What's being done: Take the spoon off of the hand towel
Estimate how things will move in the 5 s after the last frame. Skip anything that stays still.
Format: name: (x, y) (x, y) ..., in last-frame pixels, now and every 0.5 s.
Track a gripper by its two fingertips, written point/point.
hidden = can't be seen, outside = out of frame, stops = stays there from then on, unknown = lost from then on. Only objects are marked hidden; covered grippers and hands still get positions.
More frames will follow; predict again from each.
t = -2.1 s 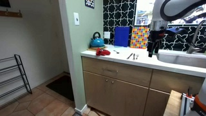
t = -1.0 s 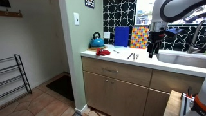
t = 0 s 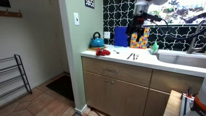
gripper: (137, 42)/(129, 42) (120, 38)/(111, 37) (110, 37)/(103, 40) (108, 35)/(101, 40) (108, 36)/(102, 41) (106, 39)/(103, 44) (103, 42)/(100, 47) (101, 45)/(98, 50) (99, 47)/(97, 51) (99, 49)/(98, 51) (100, 50)/(99, 52)

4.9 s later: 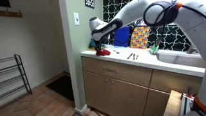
metal spoon: (101, 50) (101, 50) (100, 50) hidden hidden hidden (114, 50) (114, 49) (114, 49) (113, 50) (113, 52)
gripper: (100, 50)/(99, 52) (100, 50)/(100, 51) (100, 49)/(99, 49) (99, 47)/(99, 47) (104, 42)/(104, 42) (109, 43)/(109, 44) (113, 48)/(113, 49) (114, 48)/(114, 49) (114, 47)/(114, 47) (113, 48)/(113, 48) (112, 50)/(112, 50)

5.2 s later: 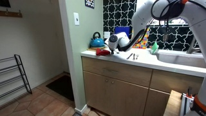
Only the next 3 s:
gripper: (112, 51)/(112, 51) (113, 52)/(113, 52) (113, 52)/(113, 53) (113, 50)/(114, 53) (113, 48)/(114, 54) (112, 45)/(112, 51) (113, 44)/(112, 47)

